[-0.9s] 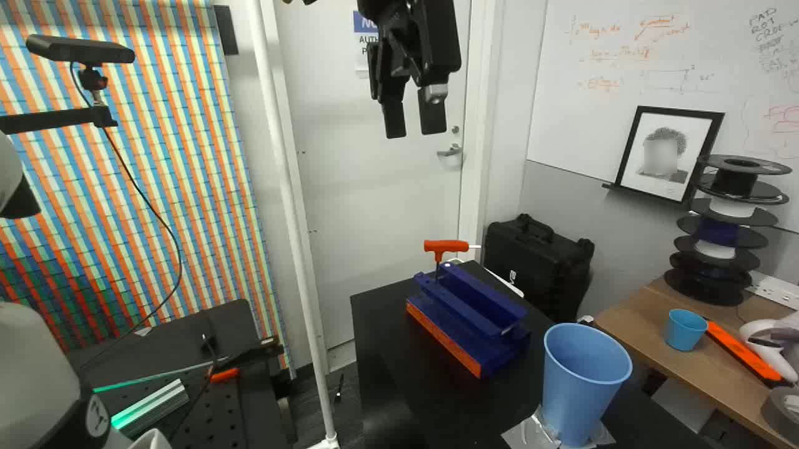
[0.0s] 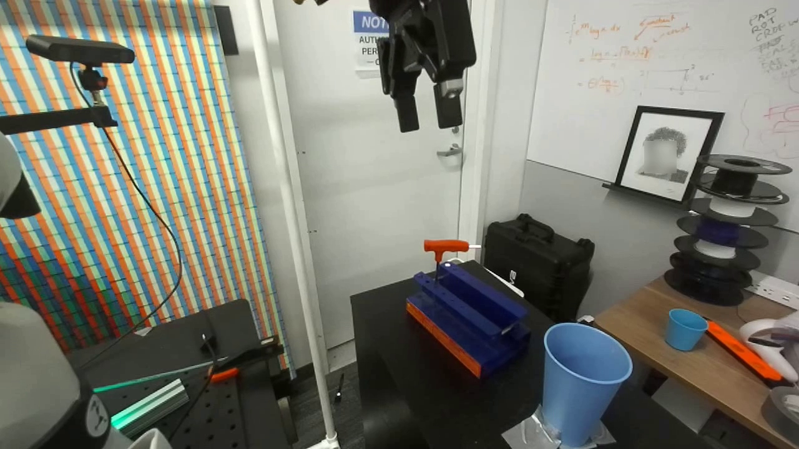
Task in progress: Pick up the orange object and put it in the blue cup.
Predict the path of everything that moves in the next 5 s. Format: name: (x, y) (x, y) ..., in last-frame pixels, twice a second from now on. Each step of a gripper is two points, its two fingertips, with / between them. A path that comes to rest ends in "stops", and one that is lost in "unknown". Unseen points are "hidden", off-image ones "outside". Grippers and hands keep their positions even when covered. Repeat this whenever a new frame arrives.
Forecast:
orange T-handle hex key: (442, 264) (442, 264) (442, 264) (442, 264) (442, 264) (442, 264) (441, 264) (436, 253) (431, 224) (463, 201) (557, 214)
gripper: (452, 127)/(412, 133) (495, 174)/(455, 166) (465, 215)/(437, 200) (446, 231)/(425, 215) (443, 244)/(425, 228) (446, 257)/(431, 244) (444, 259)/(439, 255) (438, 248)/(434, 244) (430, 213)/(425, 210) (453, 172)/(447, 171) (566, 183)/(555, 181)

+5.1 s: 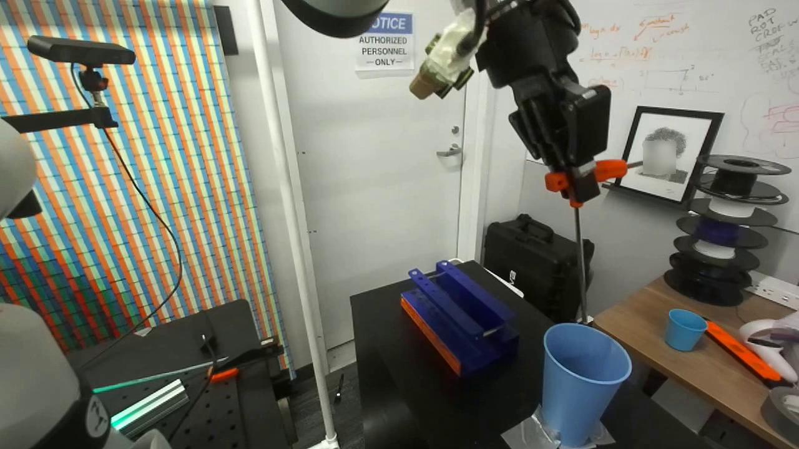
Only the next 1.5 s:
orange T-handle hex key: (582, 217) (580, 276) (557, 334) (582, 341)
gripper: (588, 197)/(576, 194) (584, 260)/(573, 254) (557, 319)/(546, 310) (530, 247)/(496, 227)

